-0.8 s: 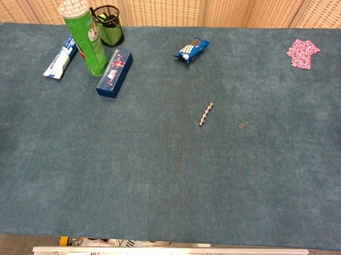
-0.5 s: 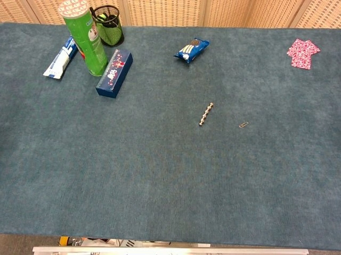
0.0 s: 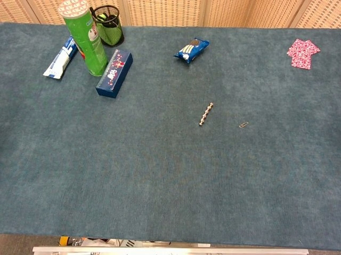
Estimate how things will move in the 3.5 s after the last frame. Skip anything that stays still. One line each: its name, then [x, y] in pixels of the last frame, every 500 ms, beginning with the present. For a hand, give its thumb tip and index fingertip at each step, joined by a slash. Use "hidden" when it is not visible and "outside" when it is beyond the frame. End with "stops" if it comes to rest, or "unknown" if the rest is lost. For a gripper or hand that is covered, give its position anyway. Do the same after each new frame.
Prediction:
robot hand: outside [279, 104]/[269, 90] [238, 111]/[228, 102] [214, 119]/[203, 112] [208, 123]/[198, 115] [206, 125]/[195, 116] [206, 125]/[198, 118] [204, 124]/[200, 118]

